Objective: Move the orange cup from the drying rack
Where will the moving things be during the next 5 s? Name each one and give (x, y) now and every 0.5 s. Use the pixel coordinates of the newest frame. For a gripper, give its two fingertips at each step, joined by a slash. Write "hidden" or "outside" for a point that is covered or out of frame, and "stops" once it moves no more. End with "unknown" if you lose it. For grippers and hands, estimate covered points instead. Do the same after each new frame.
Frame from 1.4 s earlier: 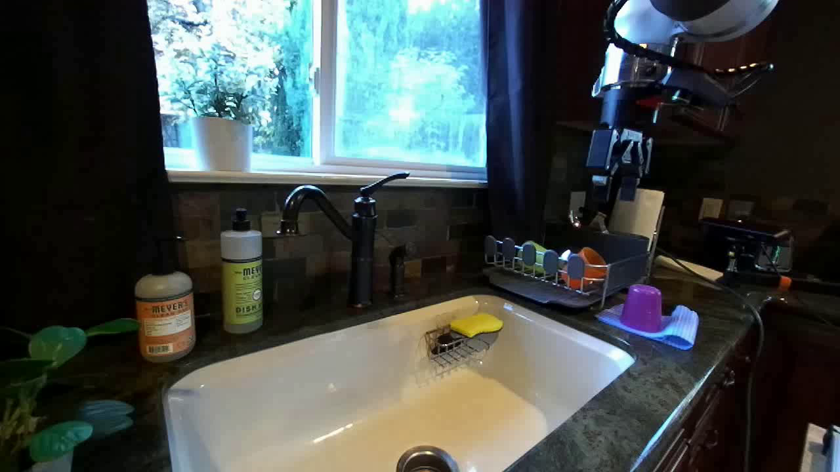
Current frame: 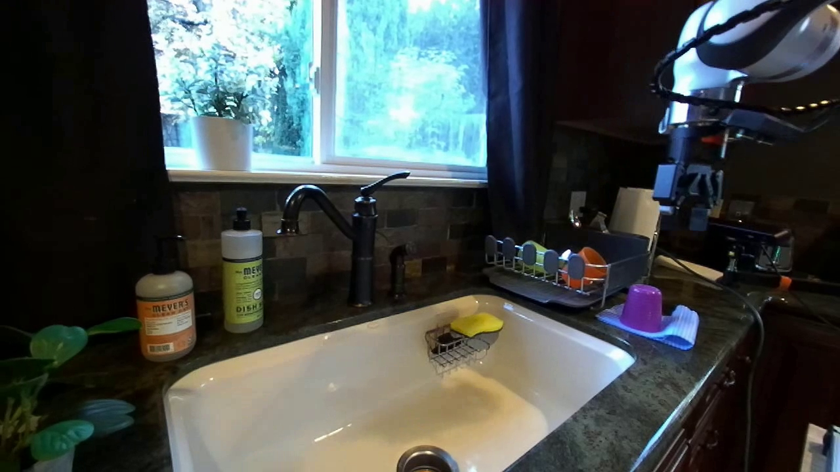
orange cup: (585, 269) (585, 269) (585, 269) (585, 269) (585, 269) (585, 269) (585, 269) (585, 270) (585, 270) (596, 254) (632, 229)
black robot gripper: (665, 229)/(697, 231) (676, 228)/(718, 236) (680, 227)/(734, 241) (684, 224)/(737, 241) (677, 222)/(732, 240) (603, 217)/(657, 229) (591, 228)/(631, 237) (582, 240)/(608, 246) (574, 252)/(585, 256) (583, 235)/(591, 238) (619, 210)/(624, 213)

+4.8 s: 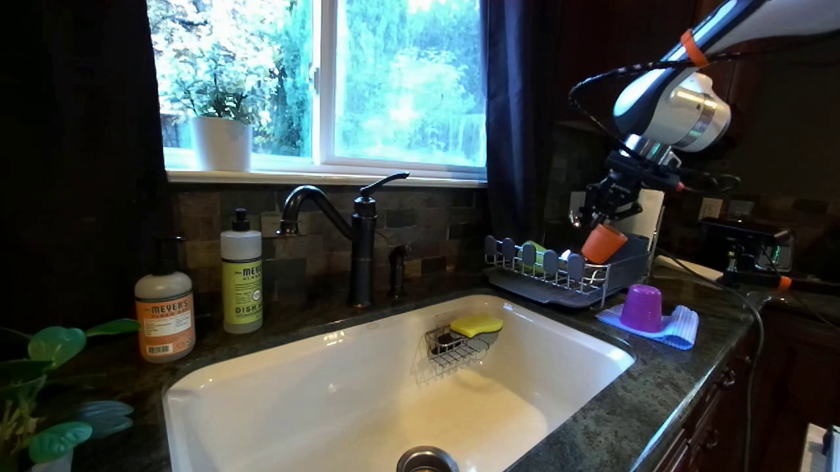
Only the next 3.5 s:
orange cup: (602, 244) (674, 211) (697, 251) (691, 285) (685, 300) (686, 302) (685, 300) (680, 294)
black robot gripper: (589, 226)/(595, 228) (659, 193)/(665, 196) (681, 234)/(687, 237) (673, 267)/(678, 269) (667, 284)/(672, 287) (667, 286)/(673, 289) (656, 278)/(685, 285) (651, 239)/(695, 249)

